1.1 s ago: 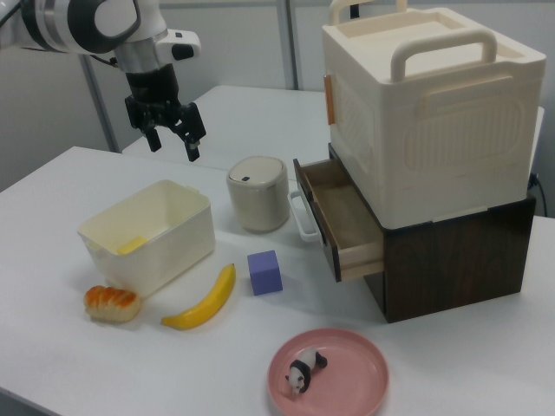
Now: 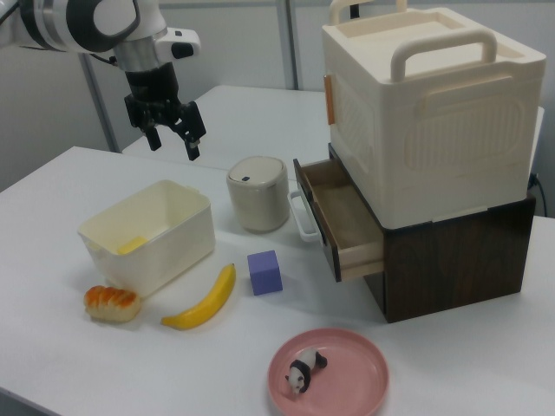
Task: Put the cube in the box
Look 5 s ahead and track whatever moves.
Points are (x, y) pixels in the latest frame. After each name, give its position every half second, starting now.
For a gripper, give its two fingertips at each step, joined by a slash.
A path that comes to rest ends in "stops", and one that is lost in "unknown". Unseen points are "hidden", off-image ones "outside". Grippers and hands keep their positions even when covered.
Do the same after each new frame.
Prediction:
purple cube: (265, 272) (265, 272) (265, 272) (265, 272) (265, 272) (265, 272) (265, 272) (265, 268) (266, 261) (264, 252) (226, 222)
gripper: (194, 158)/(159, 149) (201, 170)/(170, 157) (230, 189)/(217, 165) (248, 221)/(243, 194) (256, 232)/(250, 205) (261, 255)/(256, 229) (262, 273)/(257, 248) (261, 283)/(256, 259) (262, 281)/(258, 265) (262, 259)/(257, 243) (232, 194)/(225, 179)

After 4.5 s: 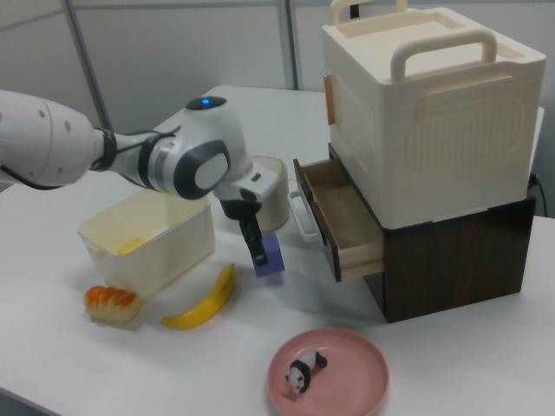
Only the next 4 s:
purple cube: (267, 255) (230, 225) (192, 196) (164, 189) (163, 235) stops
gripper: (263, 263)/(258, 248) (237, 200)/(230, 184) (198, 176)/(189, 162) (155, 183)/(145, 170) (150, 189)/(136, 171) (152, 185)/(136, 166) (185, 158)/(158, 148) (207, 157)/(176, 148) (203, 158)/(173, 148)

